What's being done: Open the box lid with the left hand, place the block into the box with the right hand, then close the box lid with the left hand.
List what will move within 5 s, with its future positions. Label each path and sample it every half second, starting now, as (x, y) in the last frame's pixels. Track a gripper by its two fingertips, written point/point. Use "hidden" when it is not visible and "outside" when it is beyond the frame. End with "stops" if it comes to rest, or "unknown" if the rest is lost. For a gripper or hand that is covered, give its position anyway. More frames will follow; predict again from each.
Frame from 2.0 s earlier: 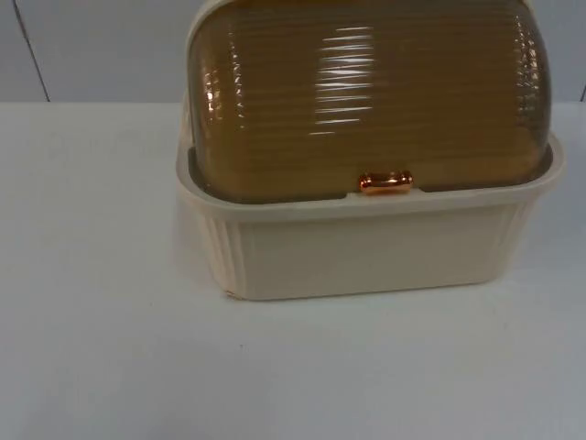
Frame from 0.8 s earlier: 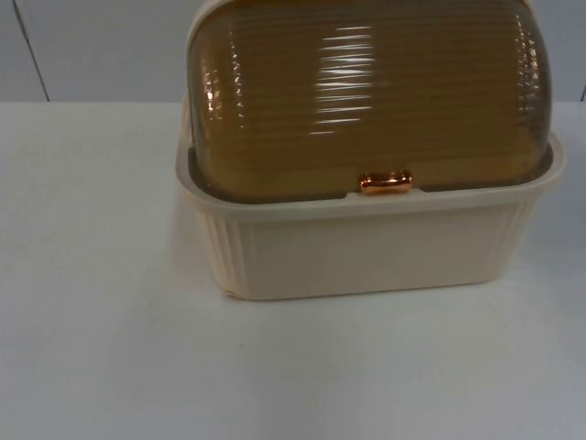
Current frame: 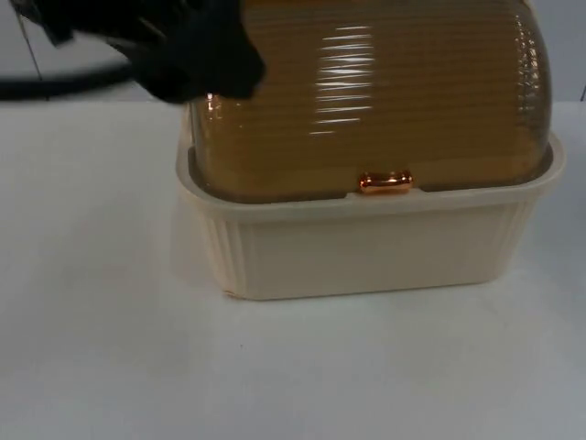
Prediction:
translucent brown box lid: (369, 96) (369, 96) (369, 96) (369, 96) (369, 96) (369, 96) (369, 96) (369, 96) (369, 96) (369, 91) (369, 77)
left gripper: (224, 0)/(256, 73) (385, 96)/(381, 270) (409, 85)/(406, 242) (422, 104)/(420, 222) (419, 168)/(418, 214) (397, 190)/(397, 203) (387, 190)/(387, 199) (380, 187)/(380, 196) (377, 186)/(377, 195) (380, 176)/(380, 186) (388, 150)/(388, 160)

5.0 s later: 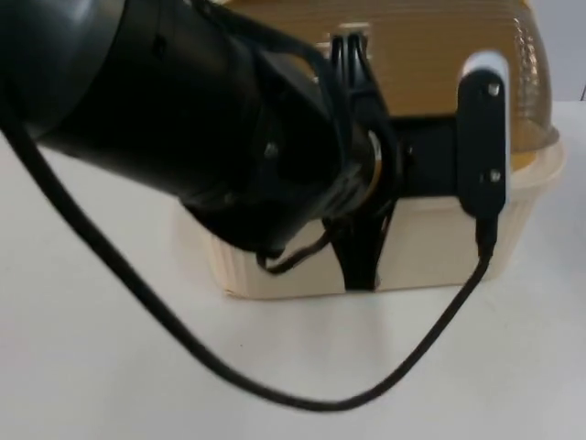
translucent brown box lid: (369, 79) (368, 56) (366, 43) (365, 30) stops
left gripper: (386, 154)/(386, 163) (393, 101)/(393, 110) (367, 53)/(371, 62) (342, 5)/(348, 14) outside outside outside outside outside outside outside

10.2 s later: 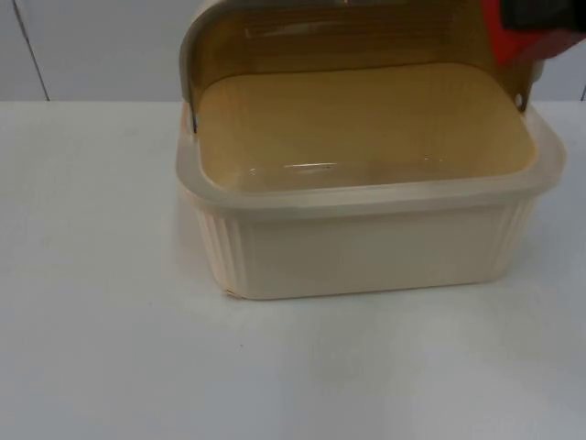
red block: (531, 20) (456, 85) (433, 100) hidden hidden hidden hidden hidden hidden hidden hidden
right gripper: (506, 13)/(517, 2) (433, 93)/(447, 68) (409, 119)/(422, 89) (365, 131)/(391, 104) (370, 113)/(398, 82) outside outside outside outside outside outside

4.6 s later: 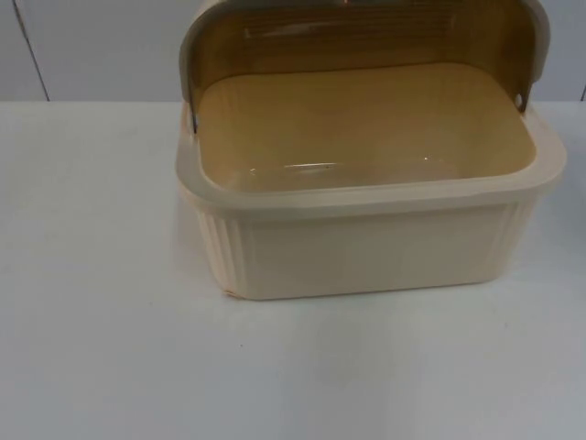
translucent brown box lid: (364, 32) (364, 32) (364, 32) (364, 32) (364, 32) (364, 32) (365, 30) (368, 33) (369, 90) (369, 94) (369, 96)
left gripper: outside outside outside outside outside outside outside (370, 20)/(374, 30) (375, 144)/(378, 155) outside outside

